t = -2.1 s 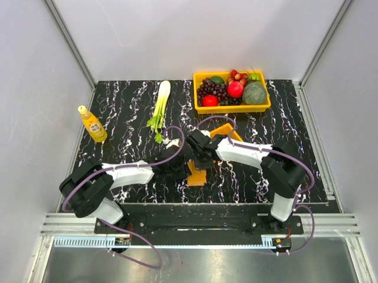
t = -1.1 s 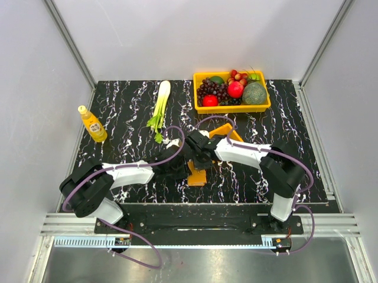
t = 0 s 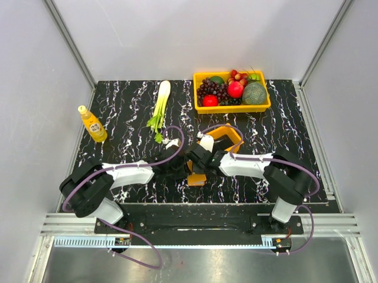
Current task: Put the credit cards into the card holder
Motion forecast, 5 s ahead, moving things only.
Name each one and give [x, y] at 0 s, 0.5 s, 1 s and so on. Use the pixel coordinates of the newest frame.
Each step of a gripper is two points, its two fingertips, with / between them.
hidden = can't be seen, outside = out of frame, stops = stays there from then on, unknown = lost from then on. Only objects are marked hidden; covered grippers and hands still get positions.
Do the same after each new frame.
robot's right gripper: [198, 170]/[198, 170] [197, 168]/[197, 168] [196, 167]/[196, 167] [204, 174]/[205, 174] [211, 176]/[216, 176] [210, 176]/[216, 176] [203, 175]/[208, 175] [204, 175]/[210, 175] [206, 174]/[209, 174] stops

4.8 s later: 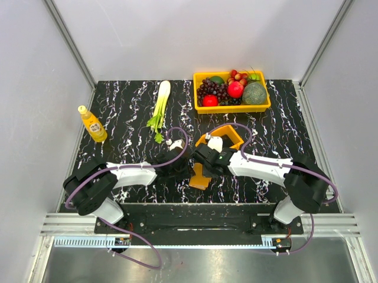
robot's right gripper: [208, 173]/[208, 173] [208, 174]/[208, 174] [207, 174]/[207, 174] [205, 174]/[205, 174] [205, 174]/[205, 174] [206, 172]/[206, 172] [205, 174]/[205, 174] [201, 174]/[201, 174] [199, 173]/[204, 173] [204, 171]/[204, 171] [209, 177]/[209, 177]

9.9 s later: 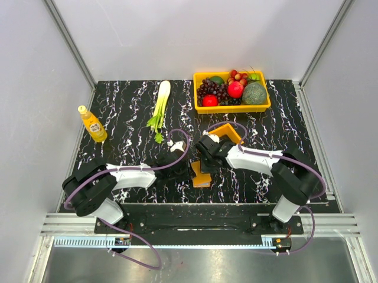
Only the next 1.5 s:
robot's left gripper: [193, 175]/[195, 175] [192, 175]/[196, 175] [171, 164]/[189, 162] [156, 160]/[175, 156]
robot's right gripper: [204, 173]/[204, 173] [203, 172]/[204, 172] [222, 148]/[239, 150] [254, 149]/[270, 159]

